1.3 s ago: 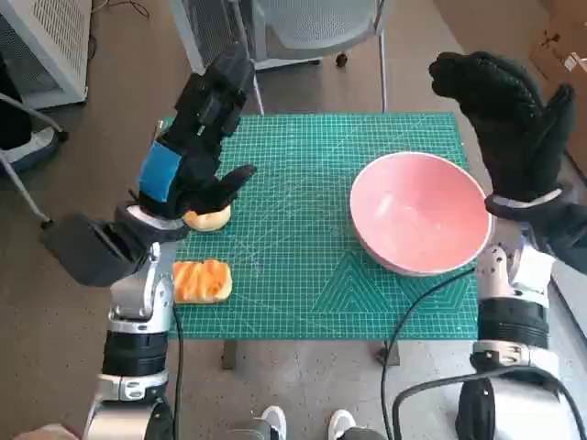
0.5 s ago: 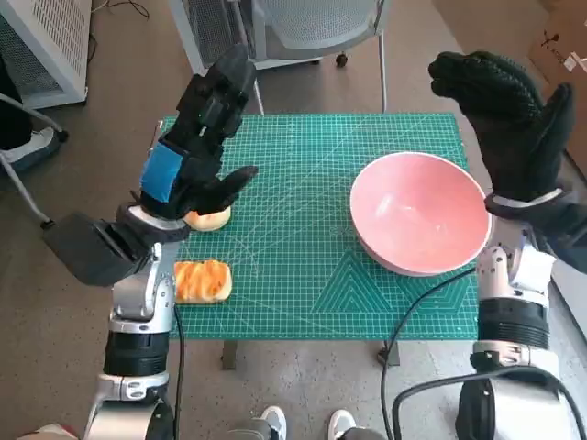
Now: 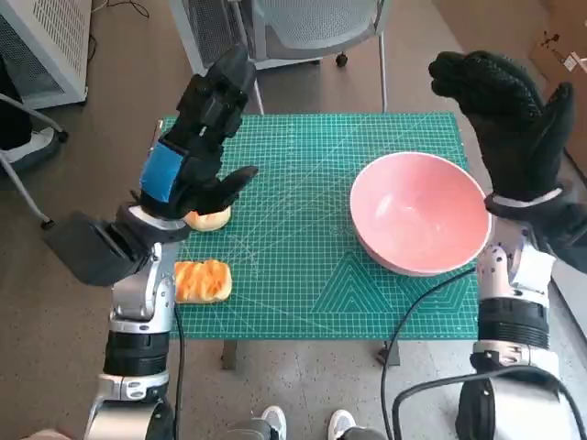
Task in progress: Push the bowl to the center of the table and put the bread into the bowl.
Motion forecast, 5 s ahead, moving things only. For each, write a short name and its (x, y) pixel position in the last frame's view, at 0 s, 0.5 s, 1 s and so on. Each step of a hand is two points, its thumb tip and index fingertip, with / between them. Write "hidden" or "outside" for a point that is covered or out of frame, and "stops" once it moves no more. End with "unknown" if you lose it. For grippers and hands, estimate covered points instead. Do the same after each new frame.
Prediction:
pink bowl: (420, 214) (420, 214) (420, 214) (420, 214) (420, 214) (420, 214) (414, 216) (401, 219) (378, 223) (347, 223) (327, 223)
left: (257, 170)/(248, 56) (256, 169)/(246, 55) (255, 169)/(245, 55) (254, 169)/(244, 54) (254, 169)/(244, 55) (252, 169)/(242, 55) (248, 171)/(238, 56) (243, 173)/(232, 59) (238, 175)/(223, 64) (230, 179)/(212, 68) (223, 183)/(202, 72)
right: (567, 85)/(440, 58) (574, 89)/(470, 63) (581, 93)/(499, 68) (585, 100)/(524, 78) (585, 119)/(528, 109) (576, 134)/(522, 130) (551, 144)/(501, 141) (520, 151)/(473, 149) (493, 144)/(448, 143) (455, 132)/(411, 134) (428, 123)/(385, 127)

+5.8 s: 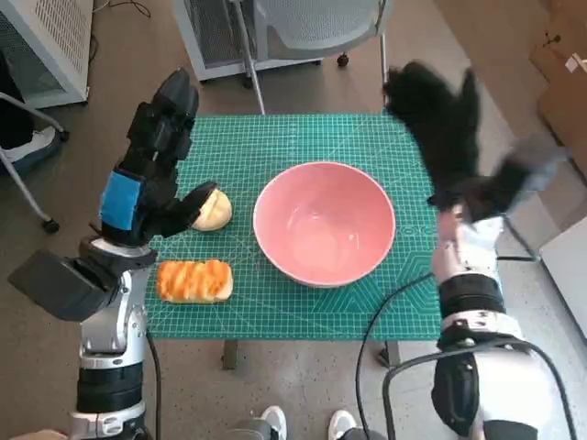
long striped bread: (194, 281) (194, 281) (194, 281) (194, 281) (194, 281) (194, 281) (194, 281) (194, 281) (191, 282) (186, 282) (197, 247)
left: (215, 184)/(189, 74) (215, 185)/(190, 73) (214, 210)/(193, 88) (192, 258)/(179, 142) (183, 293)/(182, 187) (186, 310)/(197, 219) (190, 314)/(208, 236) (192, 312)/(214, 246) (191, 307)/(218, 257) (184, 307)/(215, 261) (194, 275)/(226, 221)
right: (470, 70)/(412, 63) (540, 67)/(423, 42) (560, 95)/(431, 60) (557, 95)/(431, 61) (542, 94)/(422, 63) (530, 90)/(413, 64) (530, 89)/(413, 63) (535, 88)/(416, 61) (538, 89)/(417, 62) (543, 92)/(422, 63) (545, 92)/(424, 64)

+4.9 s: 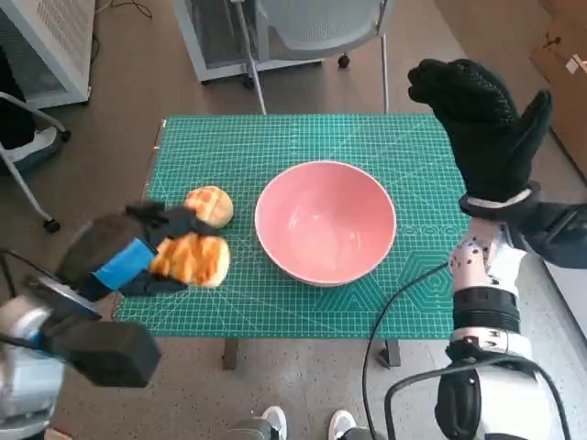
long striped bread: (187, 258) (236, 203) (299, 194) (321, 209) (317, 221) (320, 232) (322, 234) (324, 236) stops
left: (185, 286)/(216, 232) (227, 230)/(266, 178) (285, 216)/(331, 171) (306, 230)/(352, 192) (301, 236)/(347, 191) (297, 236)/(349, 177) (262, 230)/(309, 159) (226, 225)/(268, 140) (198, 222)/(235, 129) (199, 228)/(231, 144) (198, 230)/(229, 151)
right: (545, 92)/(425, 63) (544, 94)/(423, 65) (542, 106)/(420, 73) (549, 119)/(424, 82) (553, 121)/(427, 84) (550, 119)/(426, 82) (549, 118)/(425, 83) (548, 117)/(424, 84) (547, 115)/(424, 83) (546, 107)/(423, 77) (548, 104)/(425, 75)

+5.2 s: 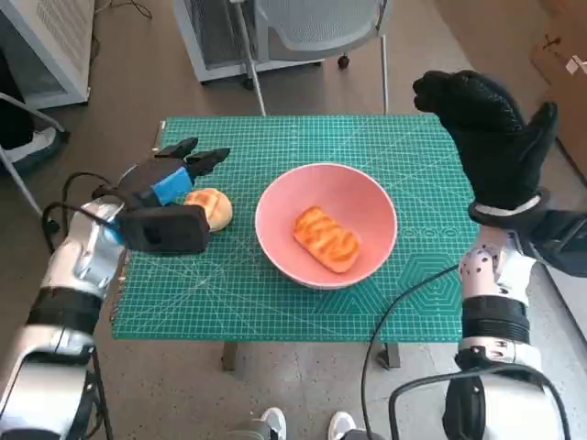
round bread bun: (206, 209) (206, 209) (206, 209) (204, 207) (194, 199) (236, 184) (278, 169) (304, 177) (321, 201) (318, 210) (338, 207)
left: (198, 229)/(229, 151) (209, 228)/(240, 162) (216, 232)/(239, 188) (214, 229)/(233, 202) (204, 219)/(223, 192) (241, 206)/(266, 181) (279, 194)/(310, 170) (304, 203)/(337, 182) (321, 225)/(353, 210) (317, 229)/(367, 183) (315, 222)/(359, 150)
right: (550, 104)/(427, 75) (559, 98)/(432, 70) (574, 100)/(443, 70) (576, 103)/(445, 70) (578, 104)/(447, 71) (573, 107)/(442, 74) (569, 109)/(438, 77) (570, 111)/(439, 78) (575, 114)/(443, 78) (584, 110)/(453, 71) (585, 107)/(453, 69)

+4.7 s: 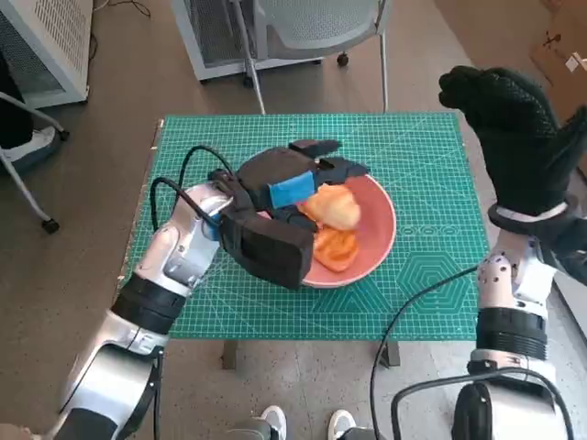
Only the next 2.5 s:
left: (316, 228)/(369, 170) (314, 217)/(352, 136) (287, 151)/(252, 66) (272, 150)/(240, 47) (257, 149)/(228, 27) (248, 148)/(220, 16)
right: (585, 108)/(454, 71) (585, 106)/(453, 69) (585, 97)/(459, 54) (581, 82)/(450, 42) (576, 68)/(442, 30) (572, 59)/(437, 23)

